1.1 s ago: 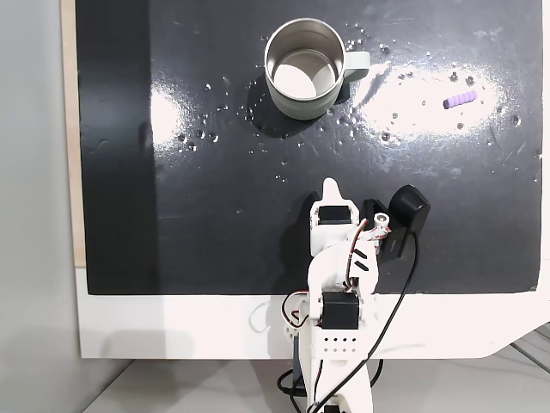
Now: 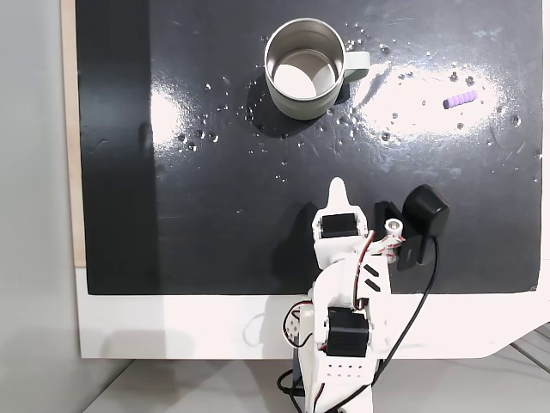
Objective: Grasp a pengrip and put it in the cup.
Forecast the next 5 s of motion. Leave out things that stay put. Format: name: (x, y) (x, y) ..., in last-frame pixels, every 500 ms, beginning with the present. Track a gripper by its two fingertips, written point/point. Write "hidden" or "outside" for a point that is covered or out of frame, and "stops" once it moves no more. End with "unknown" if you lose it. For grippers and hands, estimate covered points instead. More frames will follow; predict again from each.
gripper: (340, 184)/(340, 184) (377, 177)/(377, 177) (434, 151)/(434, 151) (455, 129)/(455, 128) (463, 121)/(463, 121) (482, 111)/(482, 111) (462, 95)/(461, 93) (467, 109)/(466, 78) (458, 116)/(456, 90) (456, 119)/(456, 117) (453, 114)/(453, 113)

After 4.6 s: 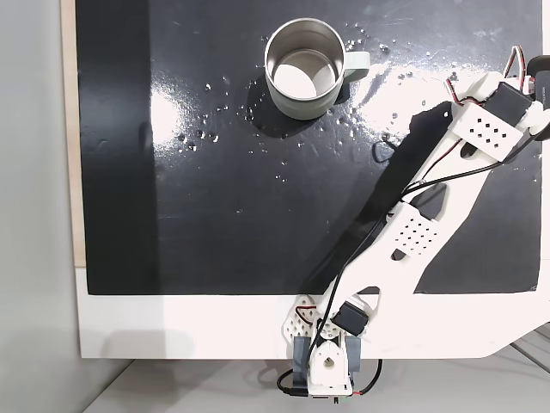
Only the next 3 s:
gripper: (456, 119)/(456, 118) (455, 105)/(455, 104) (441, 64)/(441, 63) (333, 49)/(333, 48) (297, 76)/(297, 75) (306, 76)/(304, 70) (308, 77)/(301, 45)

